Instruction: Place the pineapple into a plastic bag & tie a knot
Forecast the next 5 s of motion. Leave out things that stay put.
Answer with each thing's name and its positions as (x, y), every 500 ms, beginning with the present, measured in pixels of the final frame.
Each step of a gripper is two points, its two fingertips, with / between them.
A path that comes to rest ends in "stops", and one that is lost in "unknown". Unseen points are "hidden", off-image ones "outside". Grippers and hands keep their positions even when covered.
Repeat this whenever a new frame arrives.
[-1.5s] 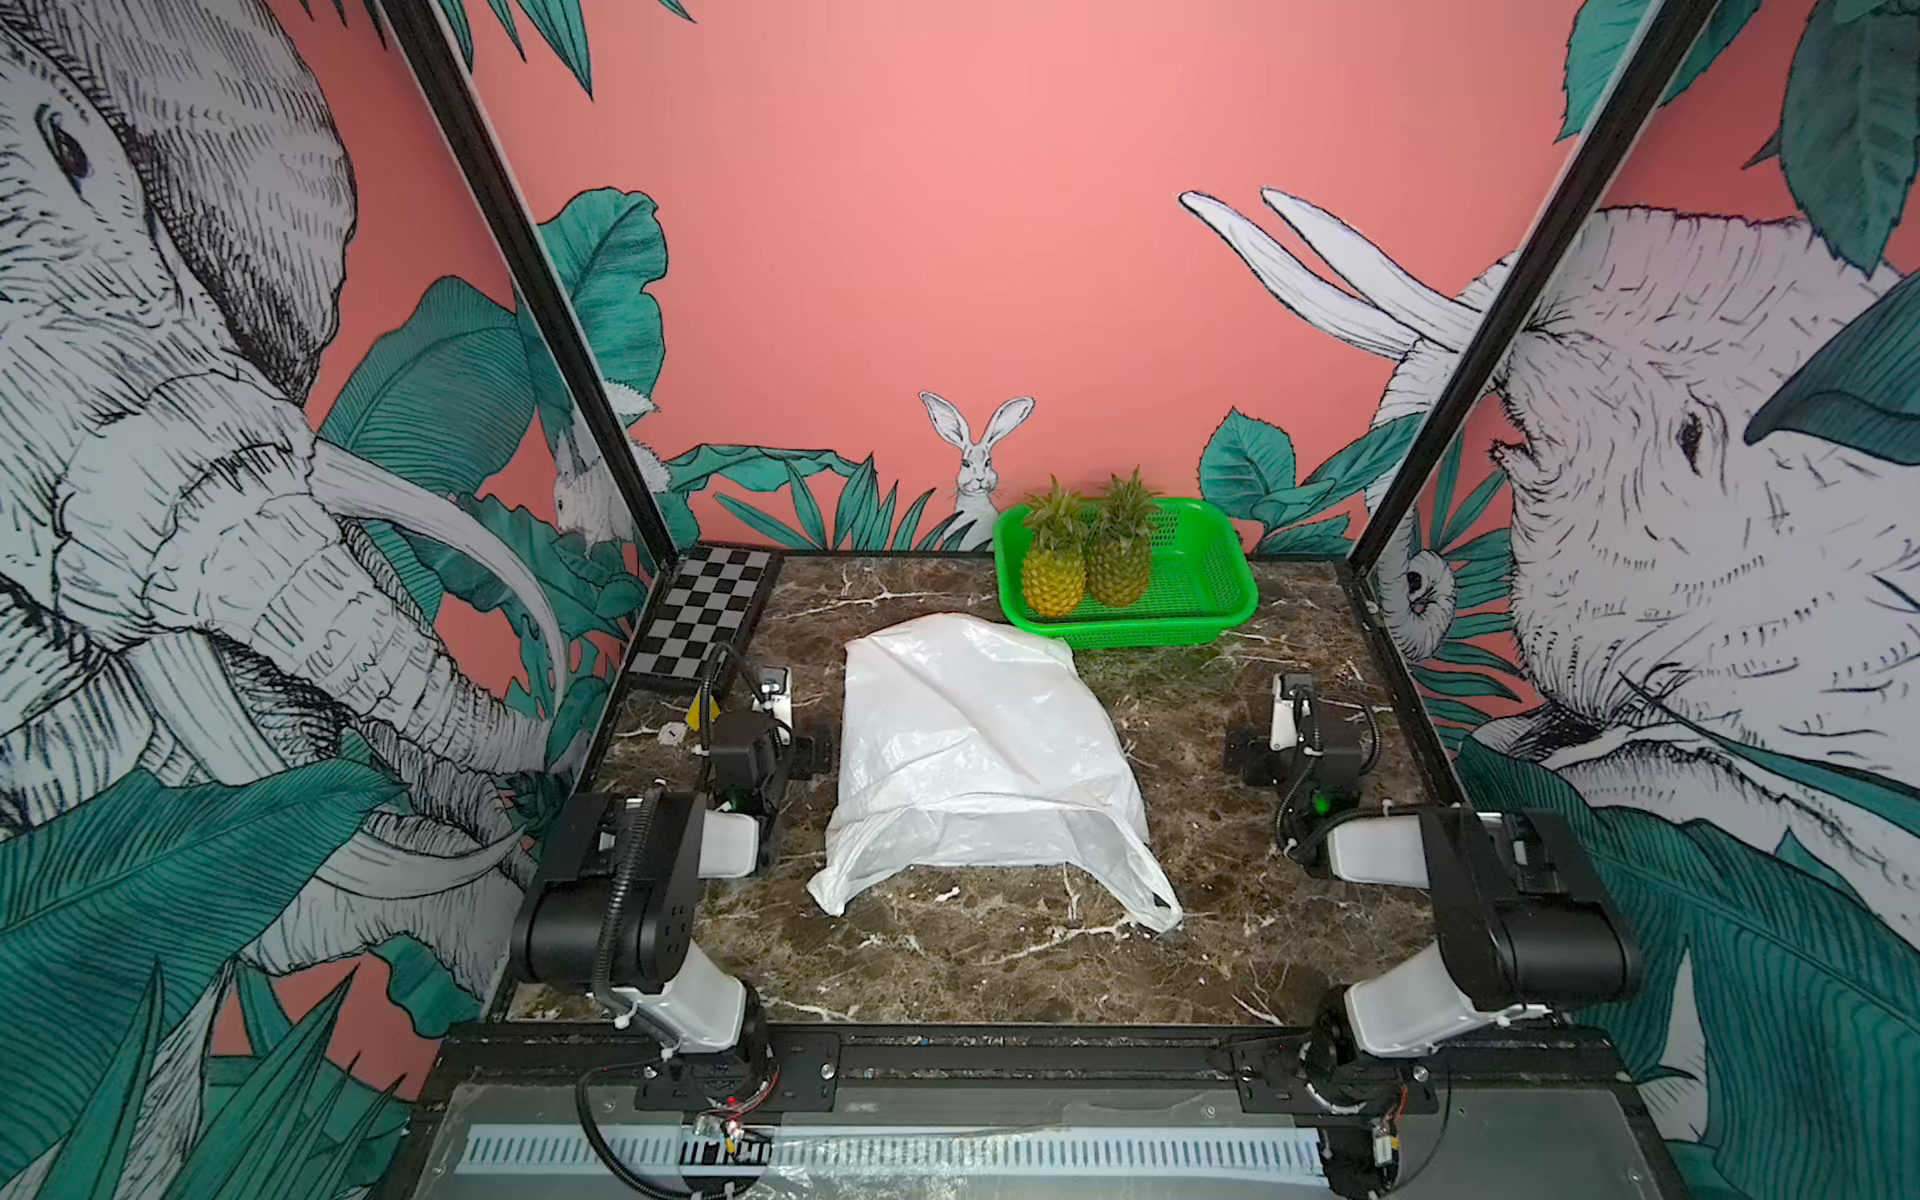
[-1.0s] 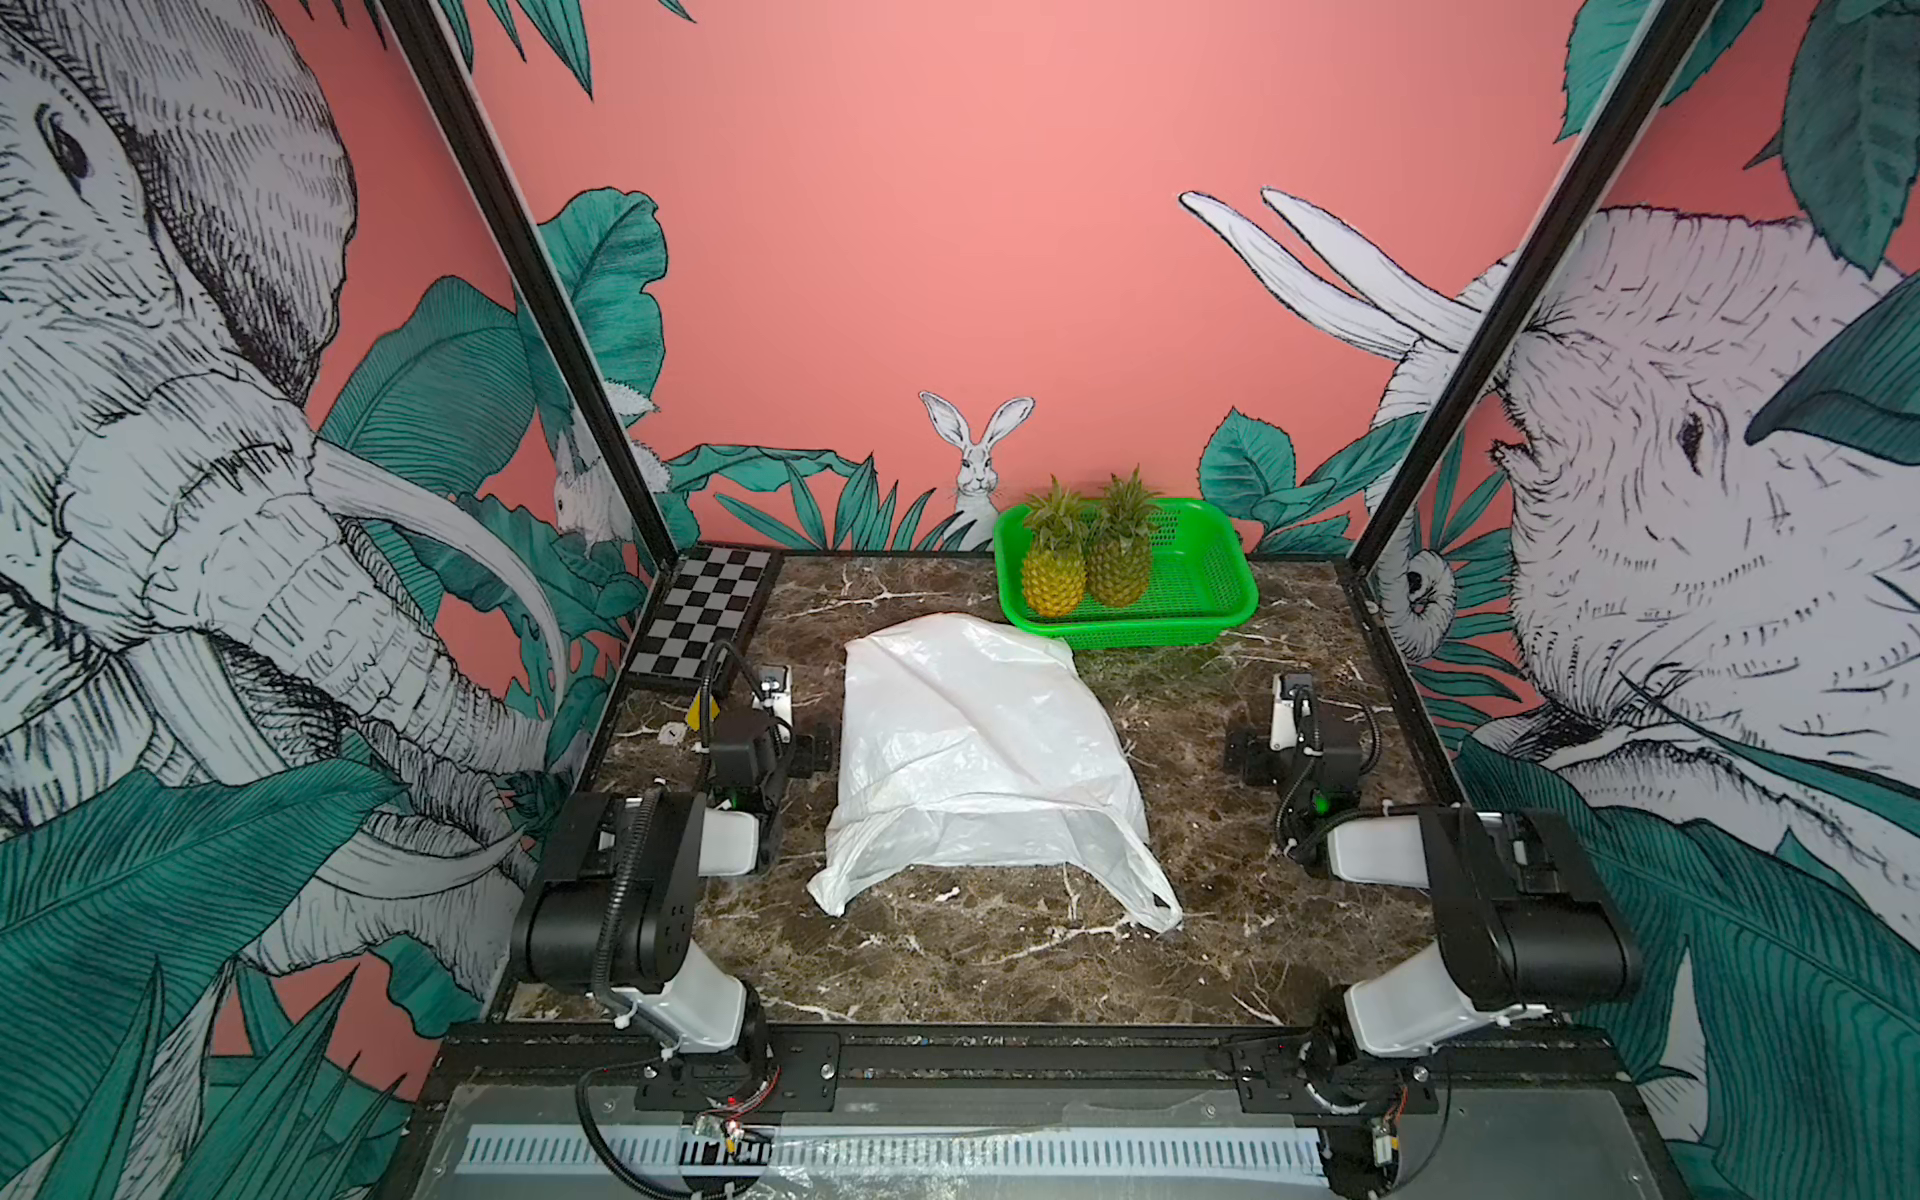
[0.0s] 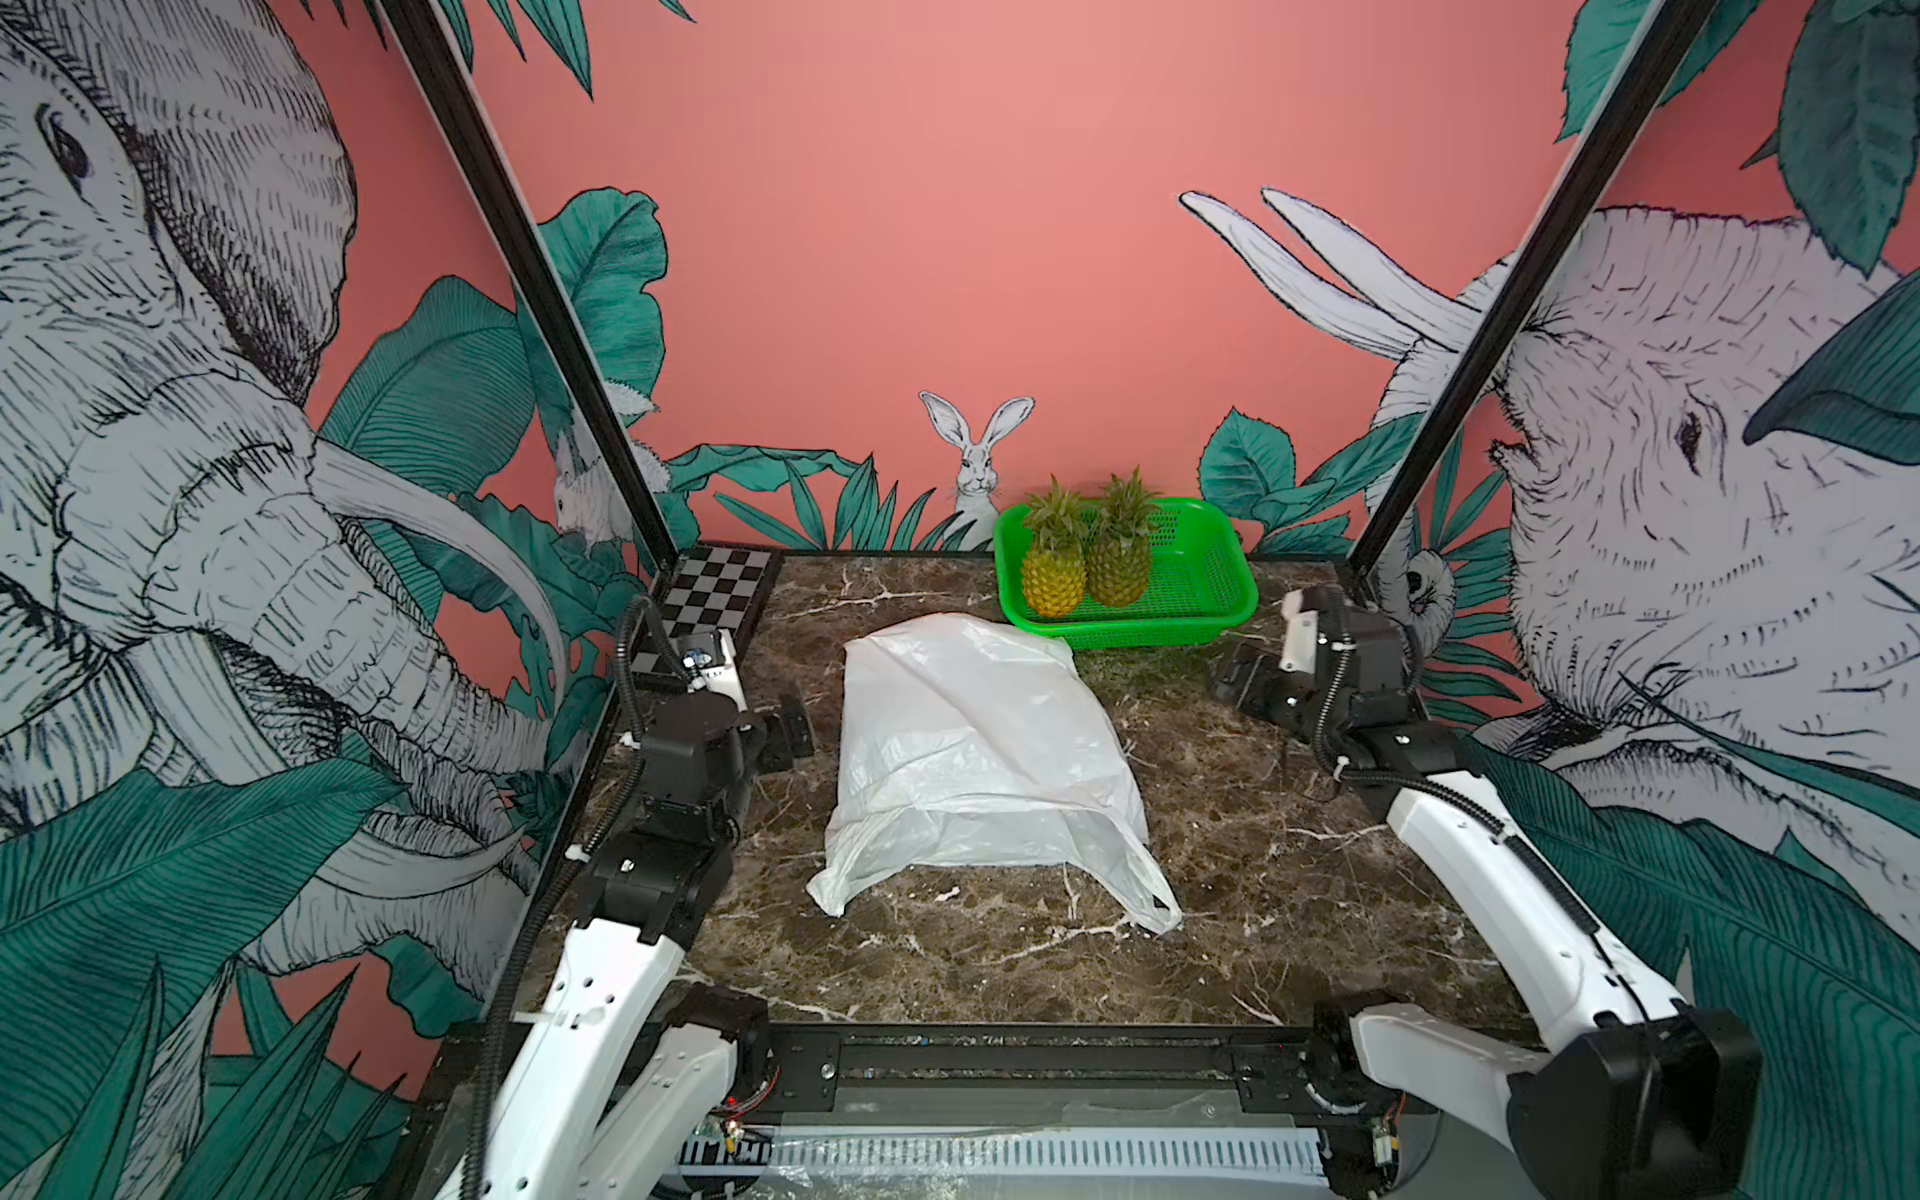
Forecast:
white plastic bag: (984, 762) (984, 762) (984, 762) (984, 762) (984, 762) (984, 762) (997, 731) (1014, 693) (1021, 746) (997, 724) (987, 699)
robot's left gripper: (713, 698)/(797, 685) (793, 805)/(874, 826) (790, 821)/(872, 840) (805, 825)/(887, 836) (814, 831)/(899, 846) (809, 843)/(874, 856) (862, 736)/(864, 736) (895, 658)/(898, 658) (893, 683)/(895, 683) (900, 660)/(902, 660) (833, 610)/(908, 595)
robot's right gripper: (1200, 658)/(1258, 679) (1128, 831)/(1200, 818) (1134, 875)/(1205, 858) (1140, 873)/(1184, 860) (1144, 882)/(1197, 867) (1148, 883)/(1183, 871) (1145, 782)/(1148, 781) (1142, 679)/(1145, 678) (1146, 721)/(1149, 721) (1092, 708)/(1095, 709) (1102, 683)/(1104, 683)

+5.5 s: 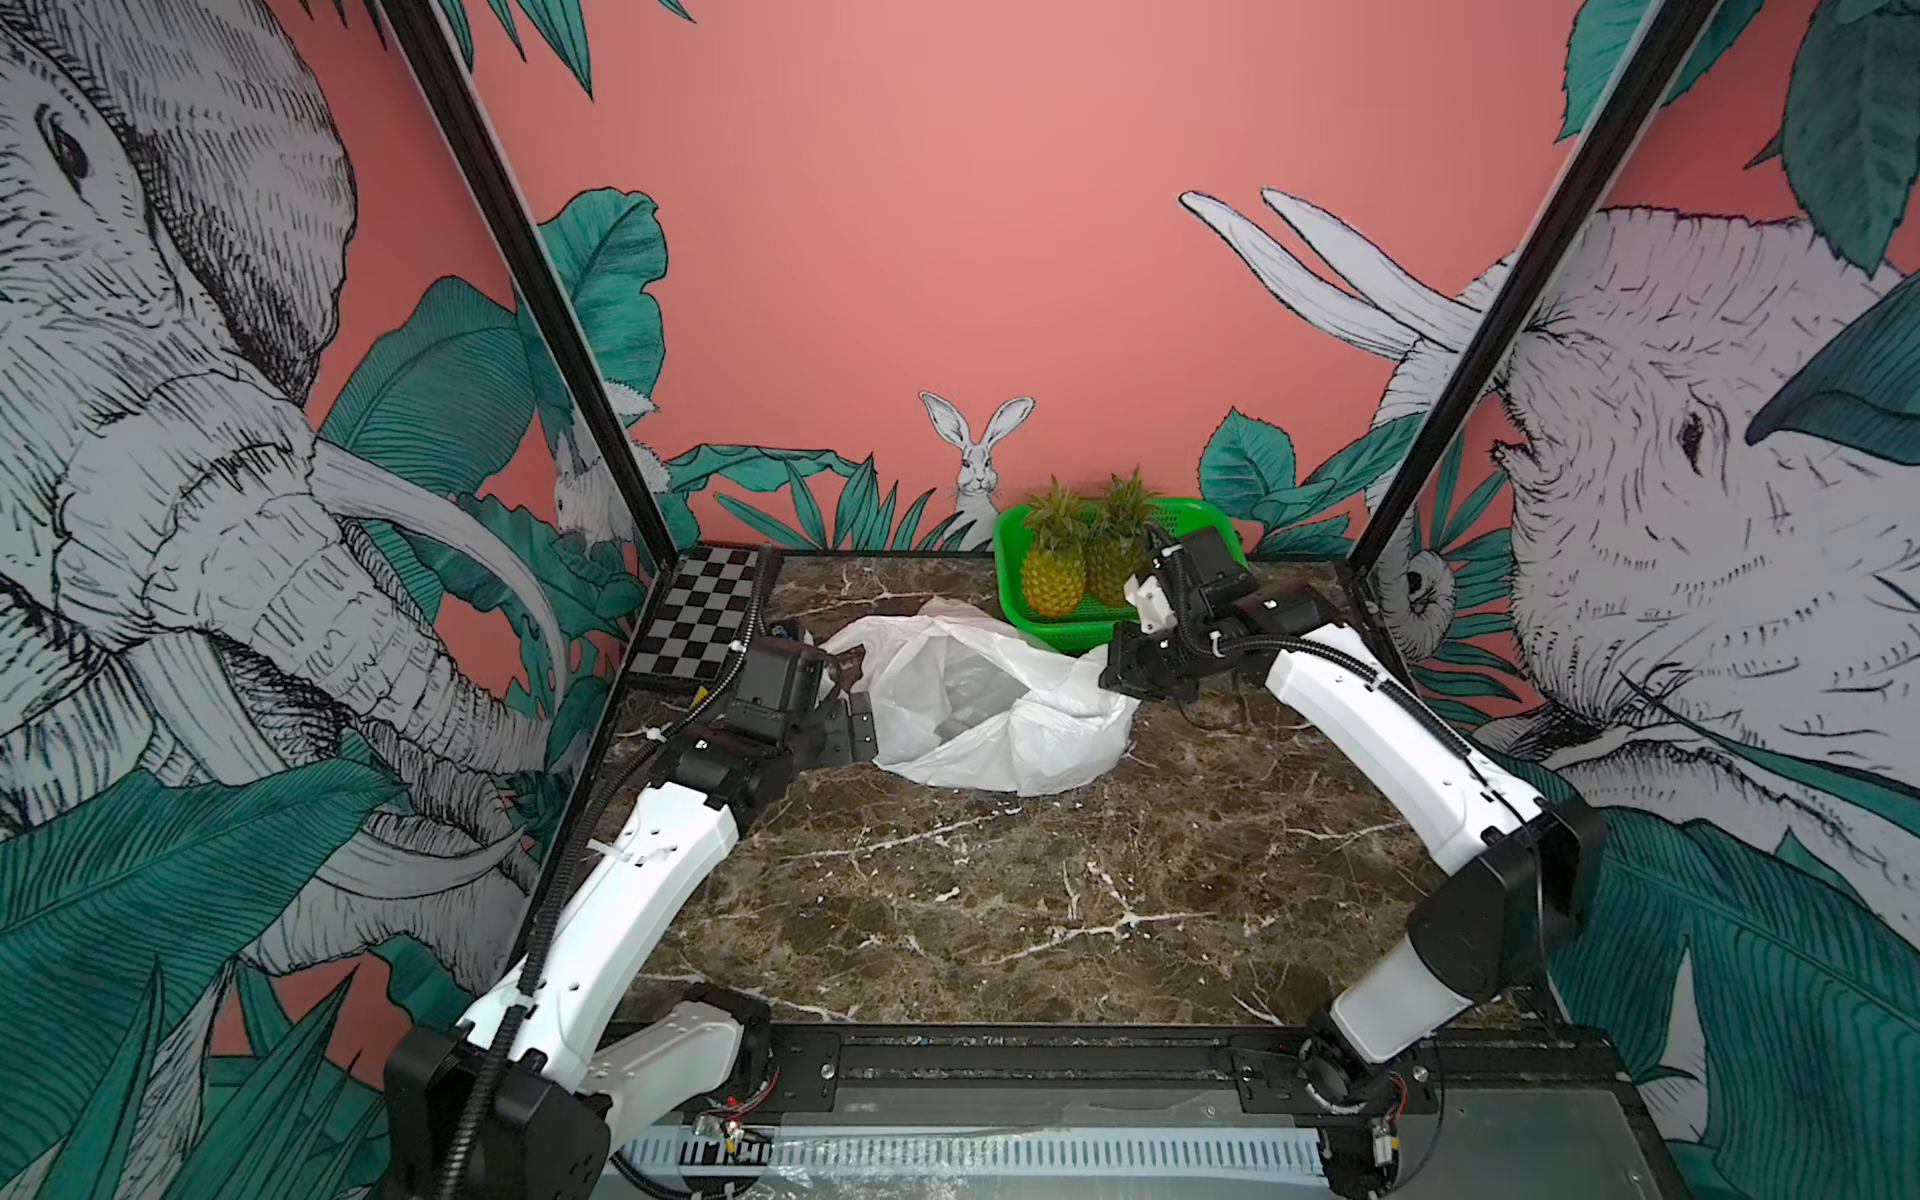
white plastic bag: (987, 702) (990, 705) (982, 677) (963, 735) (954, 747) (954, 747) (970, 722) (999, 707) (999, 733) stops
robot's left gripper: (785, 726)/(865, 716) (836, 686)/(894, 678) (859, 600)/(860, 600) (873, 642)/(874, 641) (871, 647)/(872, 646) (872, 647)/(874, 646) (876, 619)/(877, 618) (896, 656)/(898, 655) (876, 663)/(878, 662) (883, 662)/(885, 661) (892, 654)/(894, 652)
robot's right gripper: (1100, 682)/(1103, 682) (1104, 683)/(1107, 684) (1123, 659)/(1144, 662) (1126, 722)/(1196, 742) (1090, 777)/(1151, 798) (1077, 794)/(1133, 803) (1120, 716)/(1122, 717) (1174, 684)/(1177, 685) (1119, 645)/(1160, 676) (1135, 506)/(1185, 544) (1051, 540)/(1107, 559)

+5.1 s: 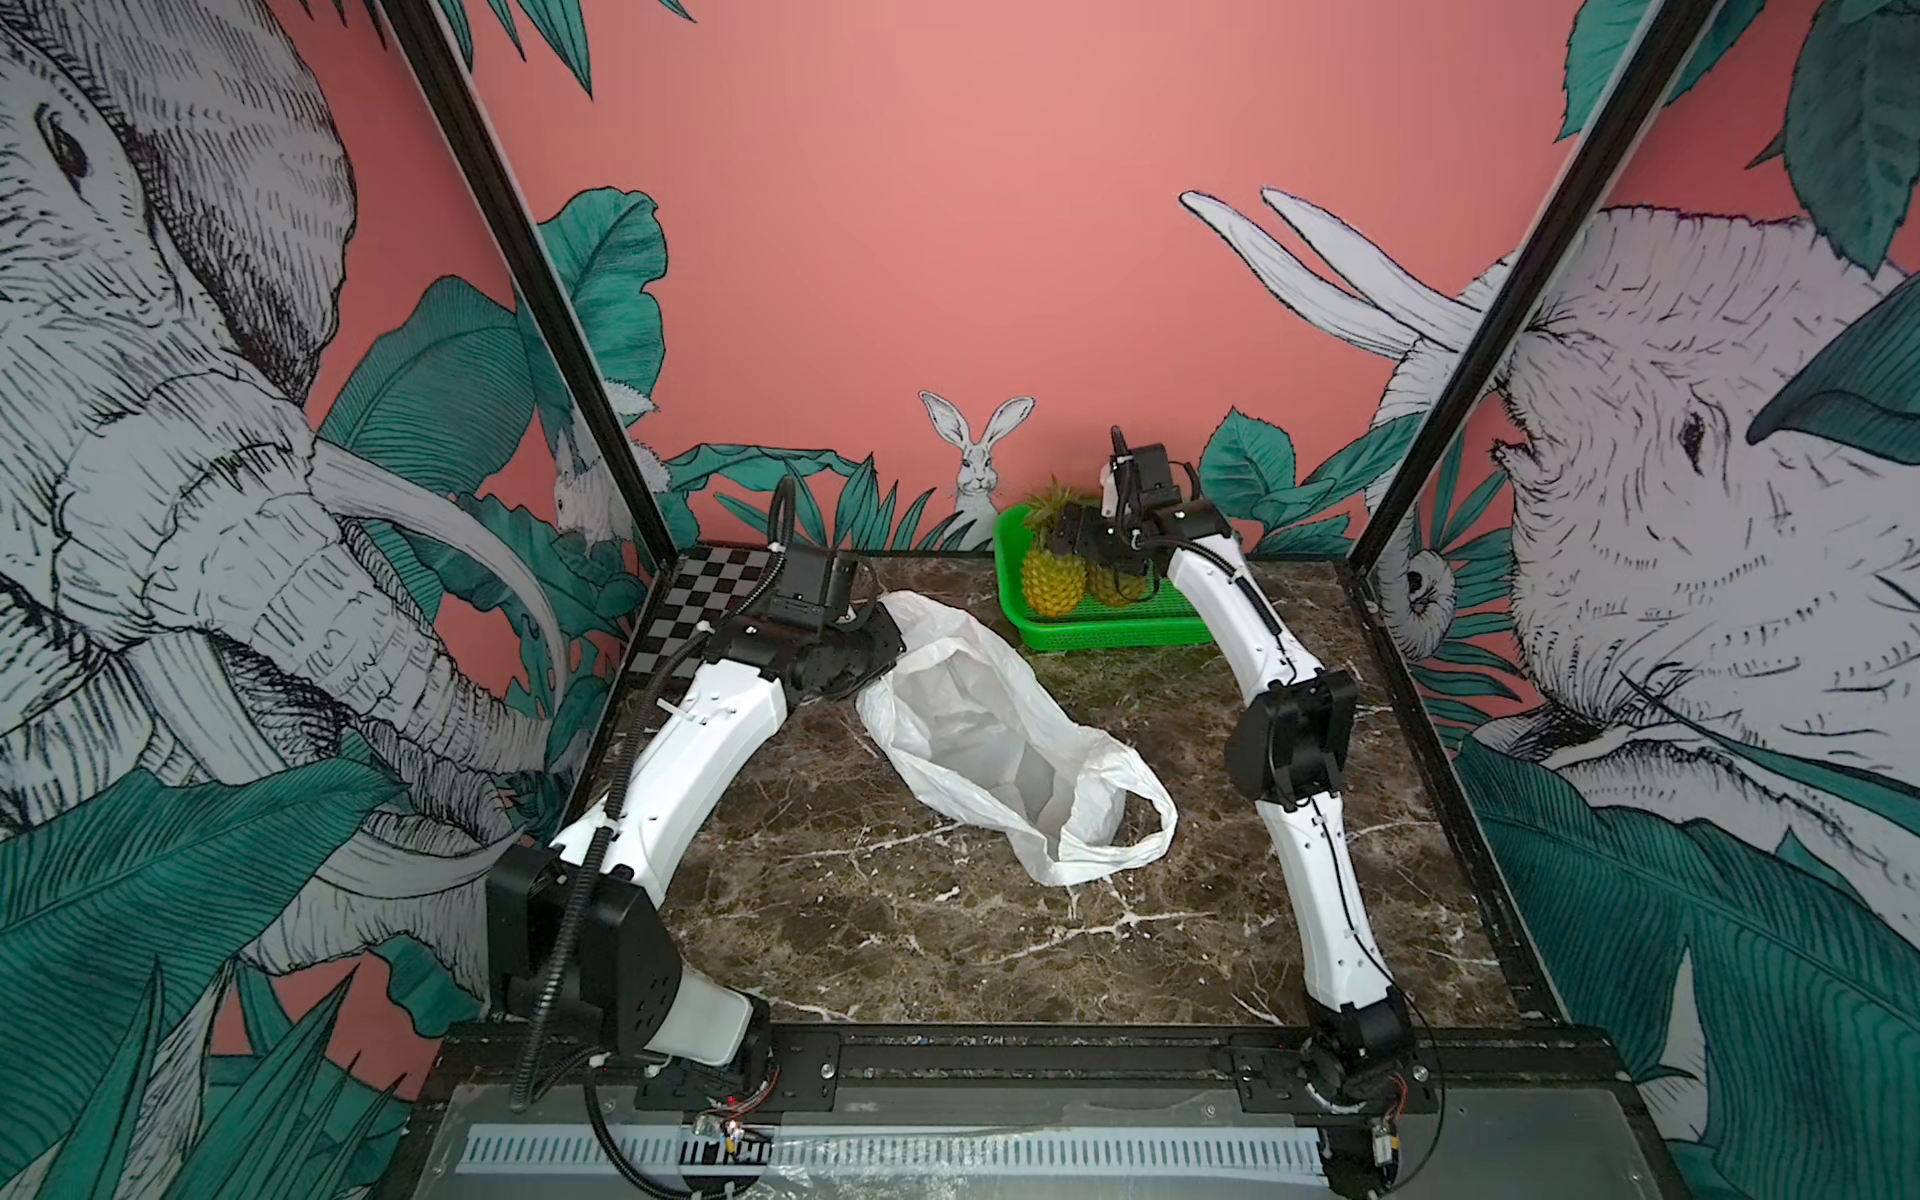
yellow pineapple: (1053, 558) (1051, 556) (1047, 549) (1038, 523) (1012, 534) (972, 609) (974, 682) (959, 739) (959, 736) (969, 716) (969, 715)
robot's right gripper: (1047, 533)/(1104, 549) (1023, 523)/(1077, 534) (1051, 515)/(1062, 517) (1035, 524)/(1053, 525) (1038, 444)/(1060, 441) (952, 596)/(974, 585) (960, 657)/(982, 647) (927, 693)/(949, 681) (928, 705)/(961, 690) (942, 667)/(1002, 645) (1063, 489)/(1133, 499)

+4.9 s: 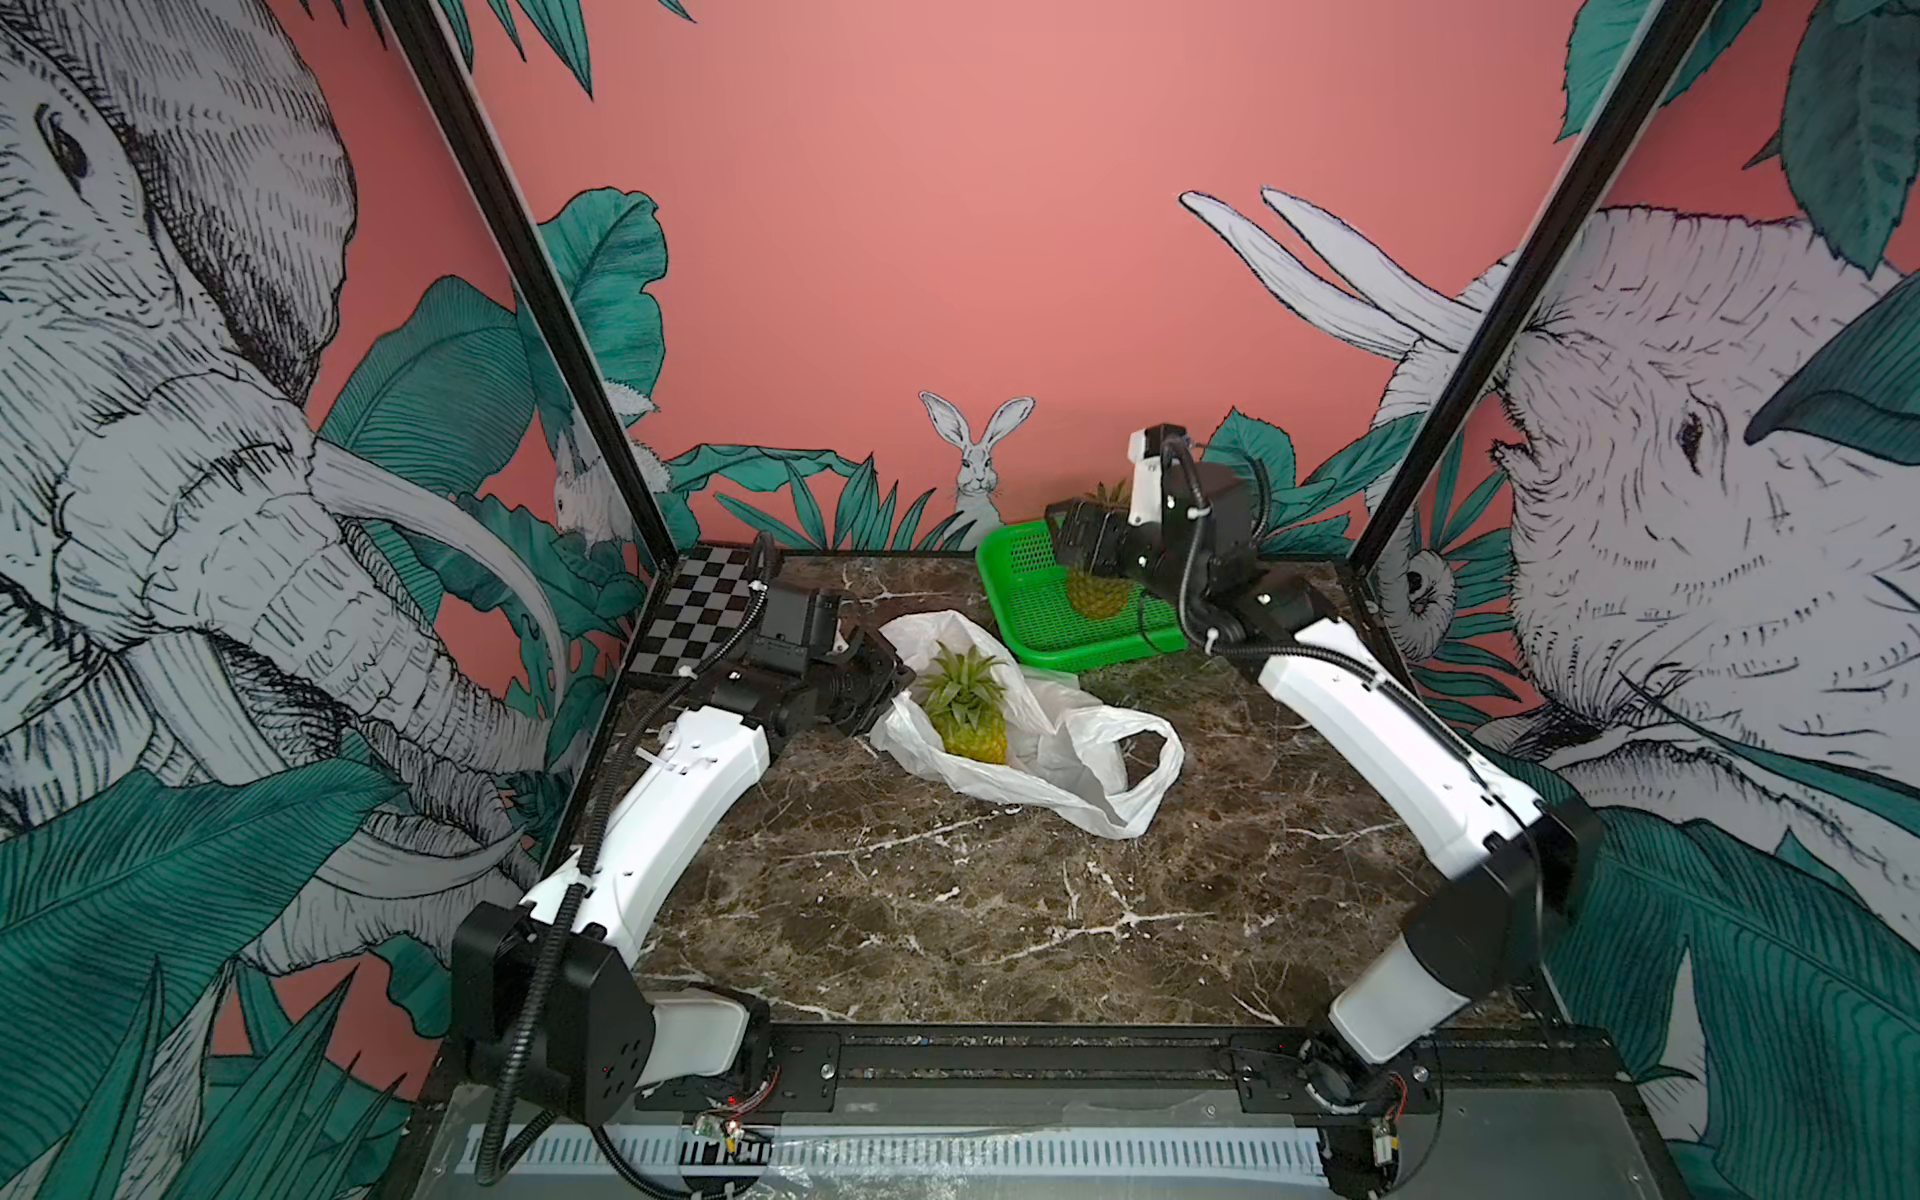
greenish pineapple: (1098, 558) (1098, 558) (1098, 558) (1095, 555) (1075, 540) (1042, 700) (1059, 701) (1069, 694) (1065, 717) (1056, 741) (1053, 738)
robot's right gripper: (1046, 512)/(1116, 518) (1078, 524)/(1143, 527) (1070, 531)/(1126, 535) (1092, 522)/(1108, 523) (1092, 475)/(1116, 474) (1021, 653)/(1044, 648) (1077, 651)/(1102, 650) (1016, 684)/(1041, 677) (1022, 676)/(1048, 669) (1022, 705)/(1047, 700) (1012, 686)/(1082, 672)

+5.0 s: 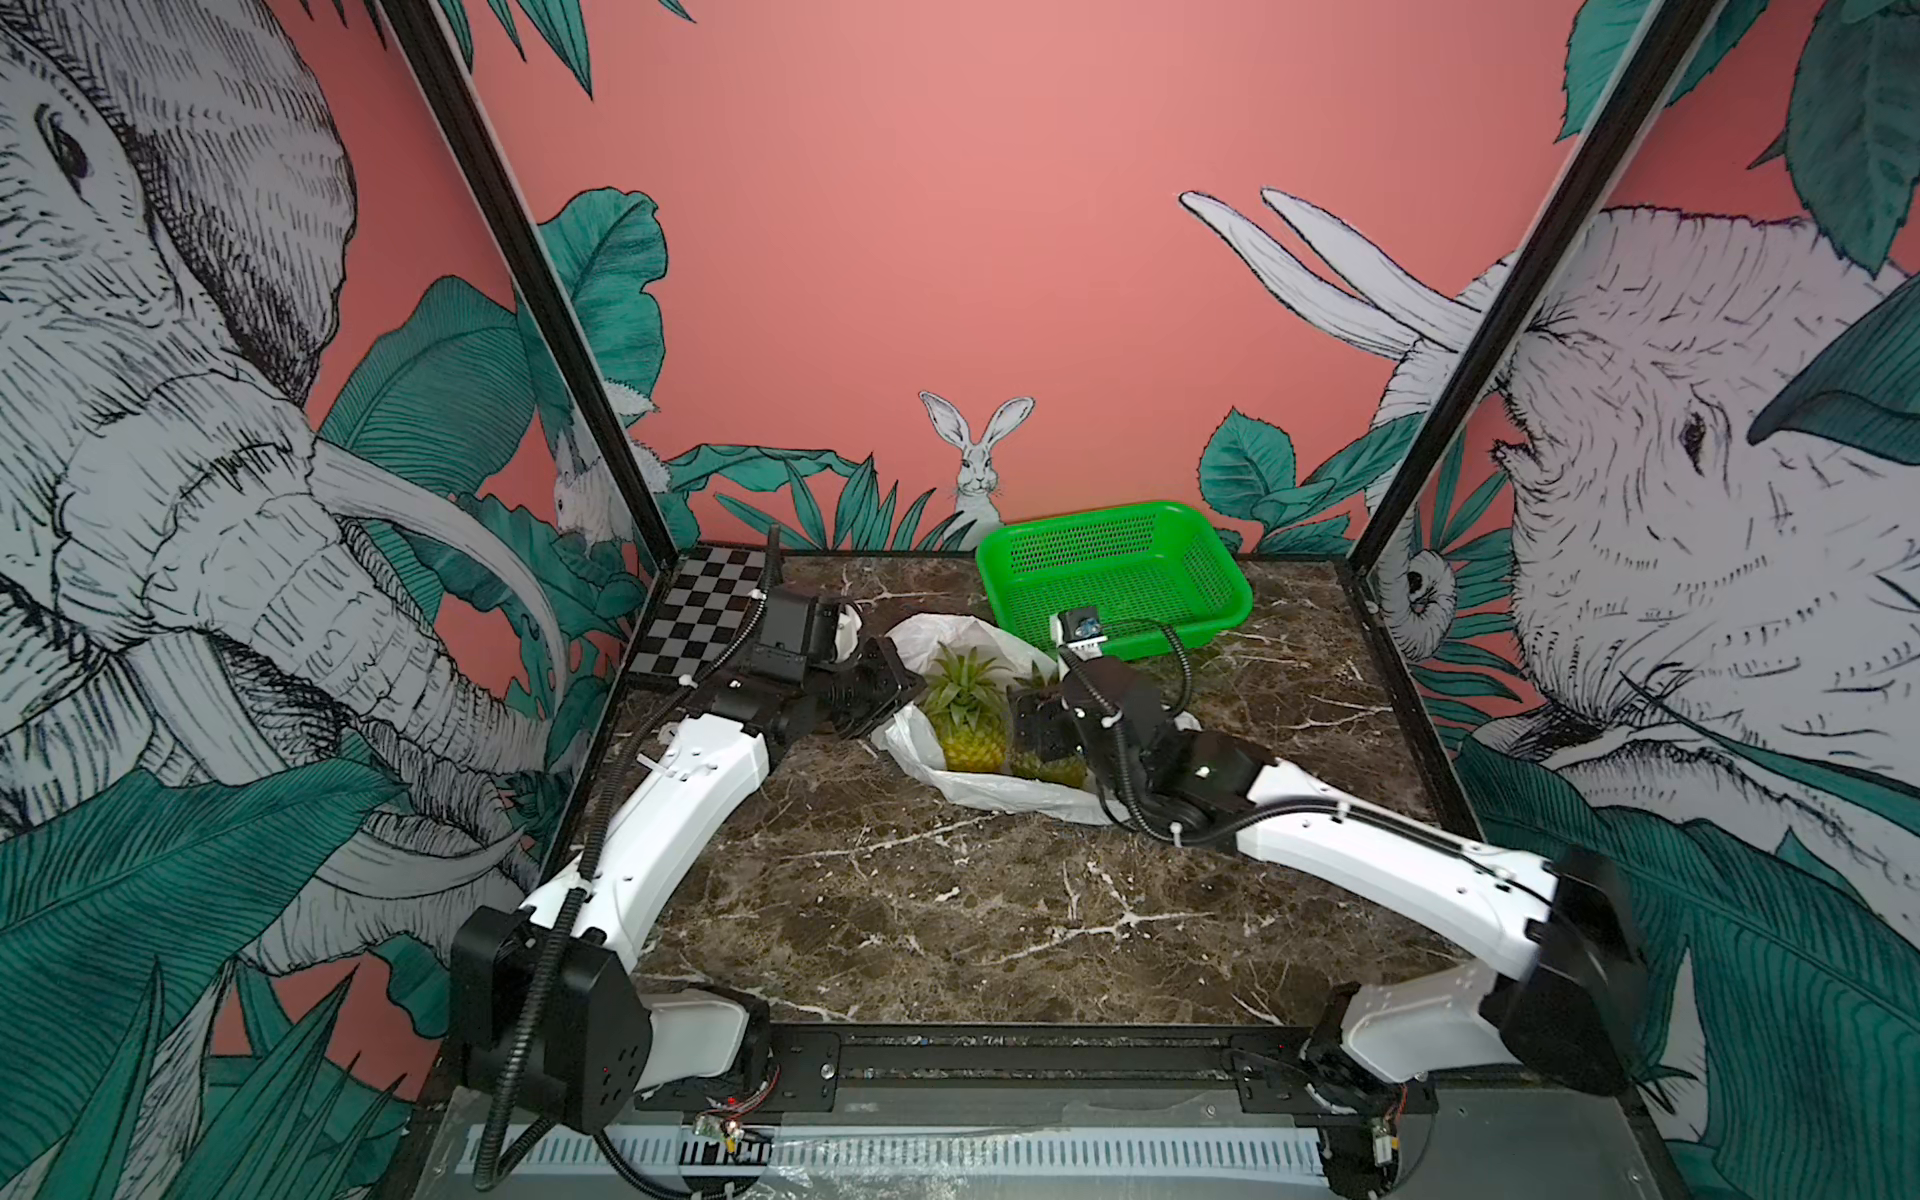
white plastic bag: (1032, 726) (1029, 726) (1029, 726) (1034, 721) (1056, 722) (1069, 743) (1081, 753) (1092, 759) stops
yellow pineapple: (969, 717) (969, 717) (969, 717) (977, 717) (1000, 721) (1022, 742) (1034, 753) stops
greenish pineapple: (1053, 738) (1056, 732) (1056, 732) (1063, 727) (1082, 720) (1099, 744) (1126, 748) (1152, 750) stops
robot's left gripper: (922, 685)/(923, 683) (921, 688)/(923, 688) (922, 689)/(923, 688) (922, 689)/(923, 688) (918, 667)/(919, 666) (912, 683)/(913, 682) (955, 726)/(956, 725) (955, 728)/(956, 728) (957, 716)/(958, 715) stops
robot's right gripper: (1012, 686)/(1082, 672) (1158, 701)/(1235, 708) (1146, 754)/(1215, 767) (1182, 735)/(1185, 736) (1238, 670)/(1241, 671) (1251, 721)/(1254, 722) (1299, 769)/(1302, 770) (1279, 779)/(1336, 796) (1247, 677)/(1324, 689) (1200, 677)/(1263, 681) (1221, 718)/(1231, 719)

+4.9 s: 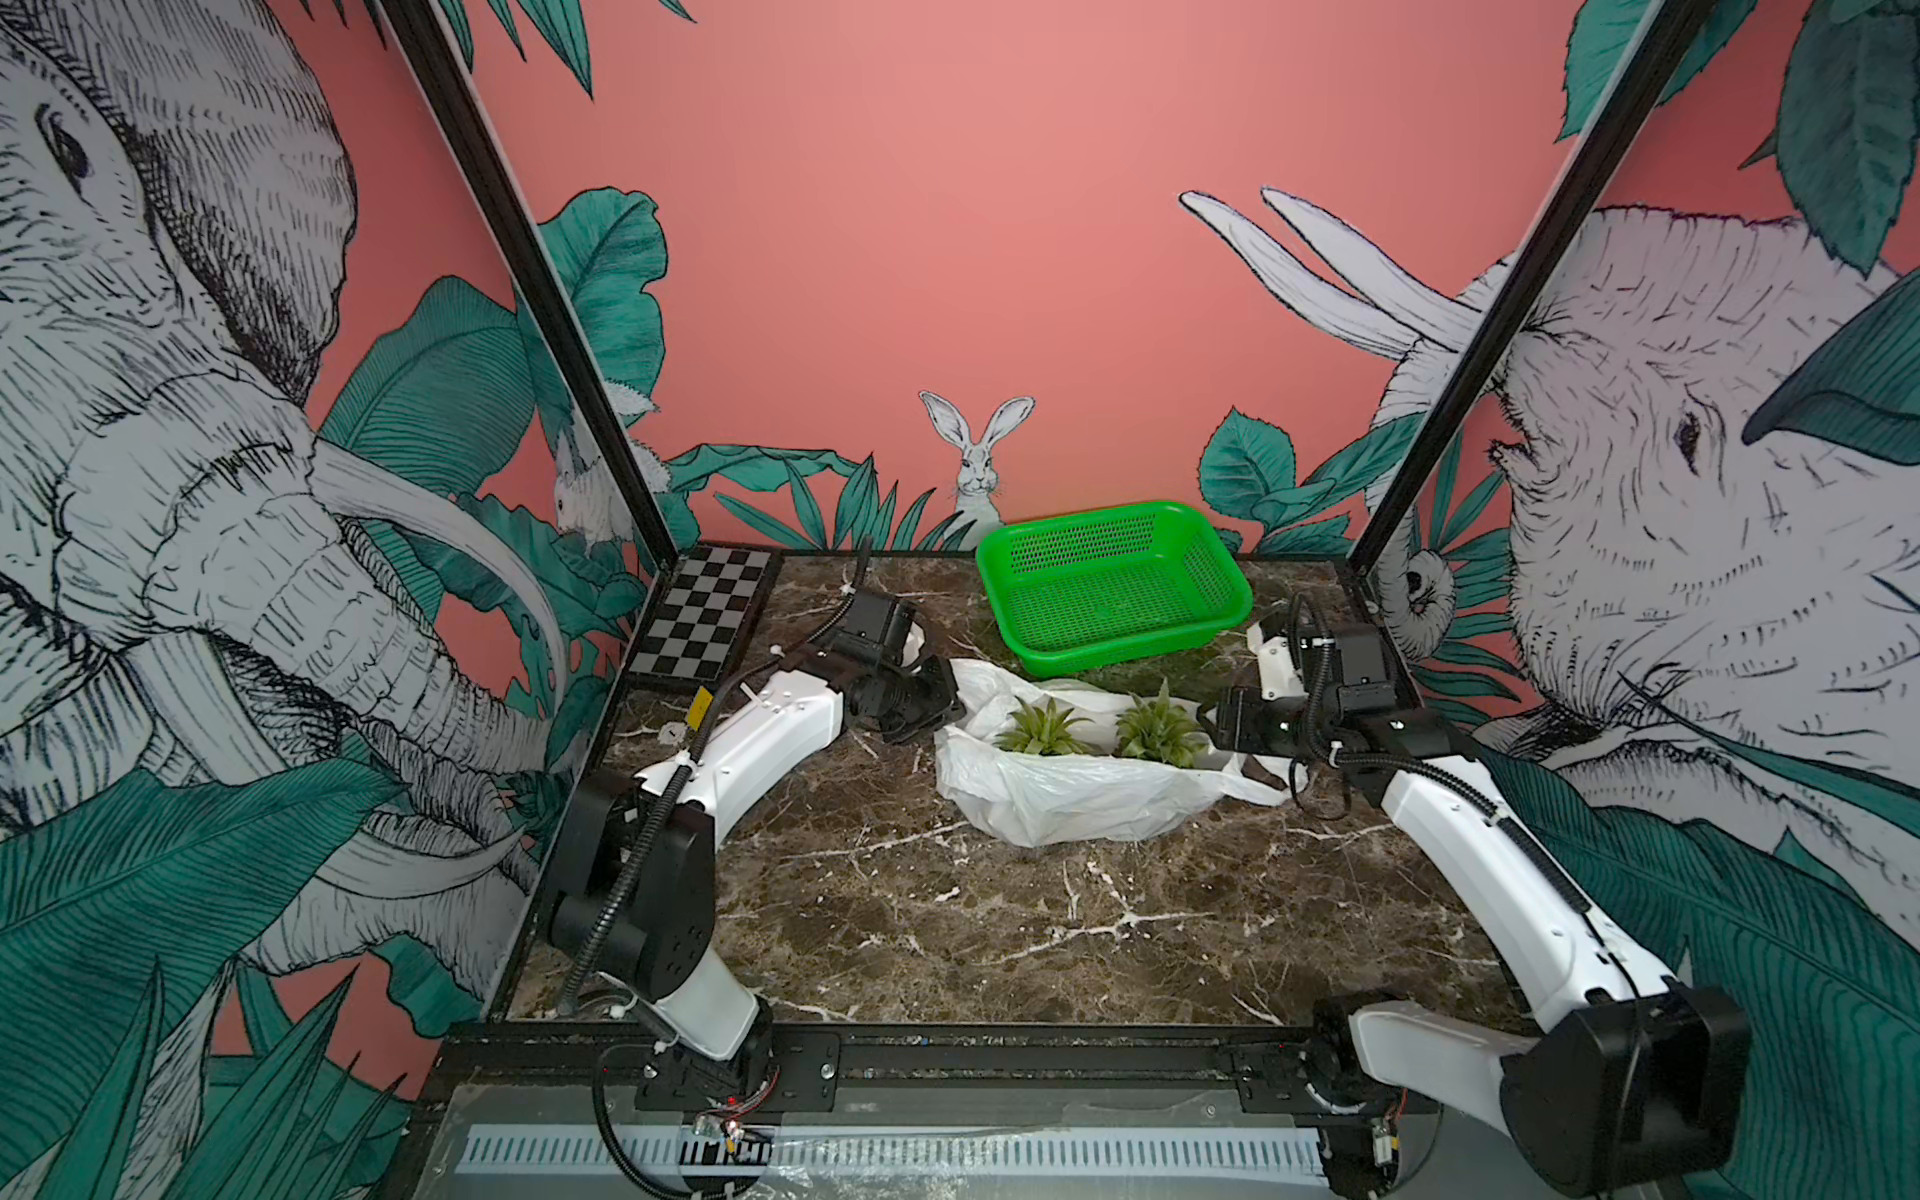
white plastic bag: (1098, 756) (1098, 756) (1098, 751) (1098, 744) (1098, 734) (1098, 729) (1109, 716) (1121, 700) (1126, 696) (1117, 710) (1107, 693)
yellow pineapple: (1038, 759) (1038, 759) (1040, 755) (1040, 753) (1039, 753) (1038, 753) (1036, 727) stops
greenish pineapple: (1152, 753) (1152, 753) (1152, 749) (1152, 747) (1152, 747) (1152, 747) (1123, 738) (1103, 727) stops
robot's left gripper: (963, 712)/(965, 712) (966, 708)/(967, 707) (967, 710)/(969, 710) (970, 687)/(971, 686) (969, 651)/(970, 650) (971, 654)/(972, 653) (965, 646)/(967, 645) (970, 625)/(971, 624) (976, 607)/(977, 606) (971, 604)/(973, 603) (975, 561)/(976, 561)
robot's right gripper: (1200, 714)/(1241, 718) (1235, 726)/(1237, 727) (1227, 709)/(1230, 710) (1258, 645)/(1261, 646) (1269, 635)/(1331, 661) (1255, 709)/(1309, 735) (1311, 665)/(1313, 665) (1285, 677)/(1287, 678) (1314, 621)/(1316, 622) (1304, 617)/(1306, 618) (1286, 554)/(1288, 555)

